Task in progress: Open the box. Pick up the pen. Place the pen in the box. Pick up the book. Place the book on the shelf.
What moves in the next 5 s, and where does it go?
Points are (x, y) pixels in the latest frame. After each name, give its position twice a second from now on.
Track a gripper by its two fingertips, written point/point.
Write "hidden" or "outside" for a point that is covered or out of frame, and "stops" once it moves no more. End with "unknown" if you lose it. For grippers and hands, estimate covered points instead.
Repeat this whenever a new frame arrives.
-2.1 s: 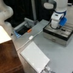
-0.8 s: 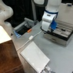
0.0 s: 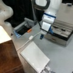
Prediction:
white spiral notebook: (35, 57) (35, 57) (35, 57) (35, 57) (35, 57) (35, 57) (35, 57) (36, 57) (36, 56) (37, 56) (38, 56)
gripper: (41, 39)/(42, 36) (39, 44)/(39, 41) (36, 45)/(37, 43) (35, 45)/(35, 45) (35, 45)/(34, 45) (35, 47)/(33, 48) (34, 48)/(33, 49) (34, 47)/(33, 48) (33, 47)/(33, 47) (33, 47)/(33, 48) (35, 47)/(34, 47)

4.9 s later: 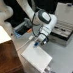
white spiral notebook: (37, 56) (38, 55) (38, 51) (37, 47) (36, 43) (34, 38) (32, 33) (28, 31) (25, 30) (24, 29) (22, 29)
gripper: (34, 47)/(34, 47) (36, 46)/(36, 46) (36, 42)/(36, 42) (35, 39)/(35, 39) (36, 31)/(36, 31) (35, 27)/(35, 27) (32, 22)/(32, 22) (28, 20)/(28, 20) (26, 19)/(26, 19) (25, 17)/(25, 18) (24, 16)/(24, 17)

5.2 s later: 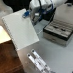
white spiral notebook: (21, 29) (12, 34) (4, 41) (1, 43) (0, 46) (0, 47) stops
gripper: (23, 17)/(23, 17) (15, 21)/(15, 22) (8, 28)/(8, 28) (2, 31)/(2, 31) outside outside (1, 32)/(4, 33) (15, 26)/(18, 28) (29, 21)/(31, 22) (38, 24)/(41, 23) (42, 29)/(47, 24)

